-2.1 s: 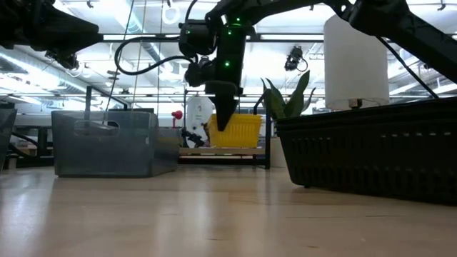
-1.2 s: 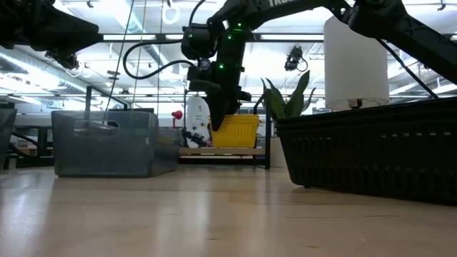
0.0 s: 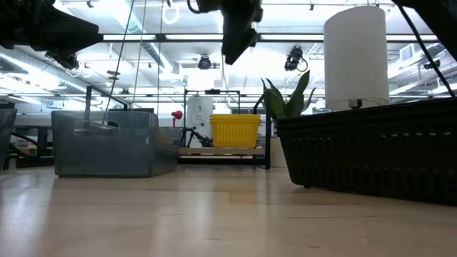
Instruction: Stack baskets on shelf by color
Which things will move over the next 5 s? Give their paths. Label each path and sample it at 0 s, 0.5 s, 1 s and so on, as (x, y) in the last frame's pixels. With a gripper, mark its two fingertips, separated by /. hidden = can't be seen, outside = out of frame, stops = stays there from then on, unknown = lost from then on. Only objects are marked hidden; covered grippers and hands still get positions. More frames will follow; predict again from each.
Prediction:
black plastic basket: (378, 151) (378, 151) (378, 151) (378, 151) (374, 150) (356, 141) (287, 98) (218, 56) (189, 62) (175, 52) (179, 73)
robot's right gripper: (227, 48)/(229, 58) (293, 30)/(279, 49) (430, 34)/(382, 57) outside outside outside (348, 104)/(345, 104) (218, 52)/(218, 52) (187, 62)/(187, 62) (171, 51)/(172, 51) (174, 69)/(174, 69)

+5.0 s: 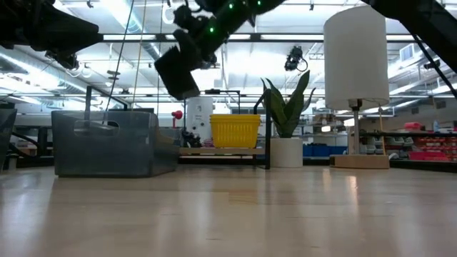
black plastic basket: (179, 73) (186, 100) (188, 109) (190, 119) (185, 127) (181, 132) stops
robot's left gripper: (102, 35)/(97, 27) (102, 35)/(97, 27) (102, 35)/(97, 27) (102, 35)/(97, 27) (102, 35)/(97, 27) (102, 35)/(97, 27) (102, 35)/(97, 27) (102, 35)/(97, 27) (102, 34)/(97, 23) (95, 11)/outside outside
robot's right gripper: (174, 69)/(174, 69) (184, 101)/(184, 101) (185, 103)/(186, 103) (183, 102)/(186, 102) (181, 102)/(185, 102) (185, 96)/(188, 95) (213, 46)/(215, 48) (245, 36)/(244, 41) (260, 14)/(259, 20) outside outside

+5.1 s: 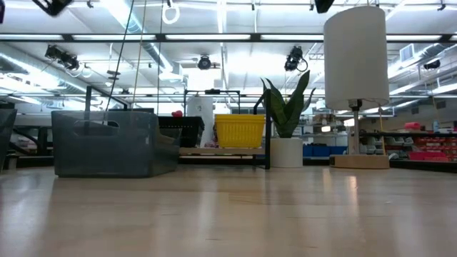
translucent gray bin: (1, 139) (1, 139) (1, 139) (1, 139) (1, 139) (1, 139) (1, 107) (18, 56) (67, 45) (109, 60) (110, 79)
robot's left gripper: outside outside outside outside outside outside outside outside (103, 71)/(103, 71) (141, 91)/(141, 91) (149, 102)/(149, 102)

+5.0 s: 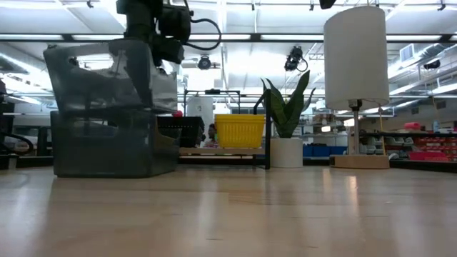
translucent gray bin: (114, 143) (97, 143) (90, 142) stops
translucent gray bin: (110, 79) (94, 101) (90, 126) stops
translucent gray bin: hidden hidden hidden hidden hidden hidden hidden (423, 139) (407, 141) (407, 141) (398, 141)
robot's left gripper: (149, 102)/(149, 102) (145, 115)/(143, 115) (143, 96)/(134, 93) (125, 49)/(114, 41) (108, 35)/(95, 25) (97, 38)/(83, 27) (97, 38)/(82, 28) (96, 38)/(83, 28) (97, 38)/(84, 27) (100, 39)/(87, 29) (101, 39)/(88, 30)
robot's right gripper: outside outside outside/(313, 9) outside outside outside outside (413, 132)/(415, 132) (393, 95)/(392, 96) (368, 92)/(348, 94) (349, 140)/(329, 138)

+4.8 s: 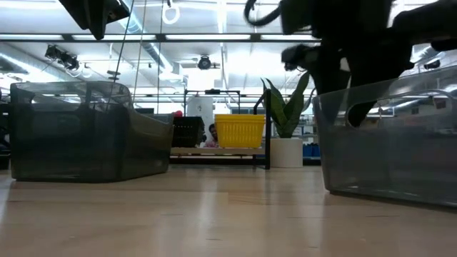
translucent gray bin: (407, 141) (386, 140) (366, 143) (366, 143) (366, 143) (356, 140) (326, 136) (312, 137) (294, 141) (289, 142) (289, 142)
robot's left gripper: (101, 39)/(88, 29) (98, 39)/(85, 30) (89, 35)/(74, 24) (90, 35)/(74, 24) (86, 32)/(69, 21) (84, 31)/(67, 19) (84, 31)/(67, 20) (87, 29)/(70, 17) (113, 15)/(96, 0) (146, 45)/(131, 34) (194, 83)/(195, 73)
robot's right gripper: (350, 123)/(329, 120) (333, 141)/(332, 141) (316, 133)/(319, 133) (286, 77)/(282, 81) (262, 107)/(250, 105) (266, 109)/(259, 109) (268, 115)/(267, 115) (276, 103)/(275, 103) (273, 51)/(272, 52) (286, 42)/(285, 43) (292, 9)/(292, 10)

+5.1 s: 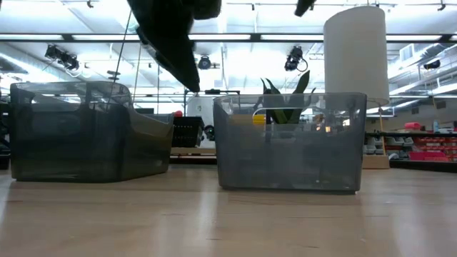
translucent gray bin: (289, 142) (289, 142) (289, 142) (280, 138) (258, 126) (215, 87) (149, 46) (107, 70) (90, 102) (89, 108) (89, 108)
robot's left gripper: (200, 89)/(199, 82) (237, 65)/(234, 52) (299, 65)/(306, 48) (304, 109)/(311, 105) (273, 148)/(273, 149) (208, 80)/(208, 80) (129, 30)/(129, 30) (77, 68)/(77, 68) (68, 75)/(53, 69) (83, 95)/(48, 85) (70, 131)/(63, 131)
robot's right gripper: (297, 7)/(297, 8) (312, 32)/(312, 33) (303, 28)/(304, 29) (311, 15)/(312, 16) (311, 15)/(312, 16) (312, 11)/(312, 12) (310, 8)/(310, 9) (307, 4)/(307, 5) stops

